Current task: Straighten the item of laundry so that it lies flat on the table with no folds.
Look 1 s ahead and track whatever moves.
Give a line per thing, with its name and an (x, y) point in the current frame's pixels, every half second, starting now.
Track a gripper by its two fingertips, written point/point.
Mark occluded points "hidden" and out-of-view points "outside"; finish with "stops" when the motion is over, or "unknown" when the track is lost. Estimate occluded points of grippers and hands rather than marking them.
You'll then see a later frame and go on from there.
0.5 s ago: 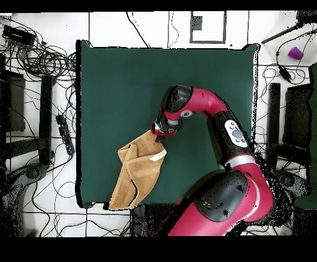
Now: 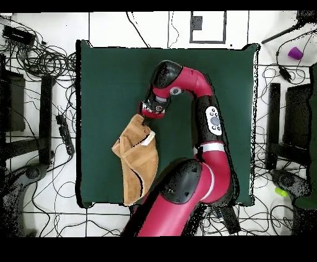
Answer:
tan towel: (137, 157) (132, 149) (129, 143)
gripper: (145, 126)/(145, 126) (130, 116)/(130, 116) (124, 109)/(124, 109)

